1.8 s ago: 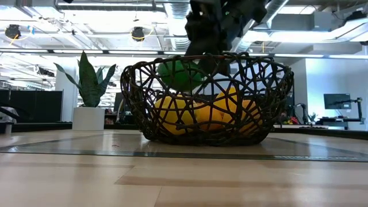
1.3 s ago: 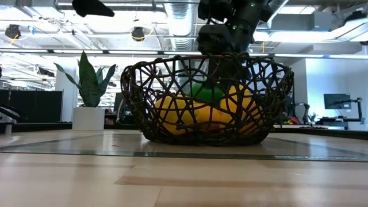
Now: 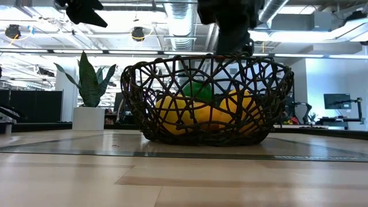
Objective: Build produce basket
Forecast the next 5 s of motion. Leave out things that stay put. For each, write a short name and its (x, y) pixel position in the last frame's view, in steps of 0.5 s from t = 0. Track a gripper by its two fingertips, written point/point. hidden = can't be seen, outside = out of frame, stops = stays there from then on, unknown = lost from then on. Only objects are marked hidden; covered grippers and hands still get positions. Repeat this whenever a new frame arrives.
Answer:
robot's left gripper: (107, 25)/(102, 9) (101, 23)/(96, 6) (100, 40)/(93, 20) (100, 63)/(94, 46) (107, 72)/(104, 64) (108, 76)/(105, 70) (107, 84)/(103, 78) (103, 93)/(104, 85) (102, 91)/(93, 75) (102, 91)/(96, 75) (95, 73)/(95, 73)
robot's right gripper: (217, 59)/(218, 61) (236, 4)/(236, 4) outside (276, 20)/(276, 20) (275, 34)/(275, 34) (292, 37)/(292, 37) (291, 48)/(291, 48) (289, 51)/(289, 51) stops

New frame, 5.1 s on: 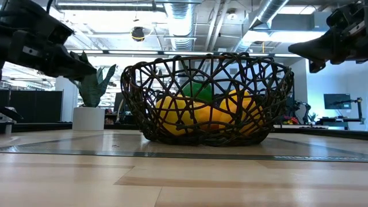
robot's left gripper: (94, 71)/(94, 71) (81, 61)/(81, 61) (86, 64)/(86, 64) (88, 66)/(88, 66) stops

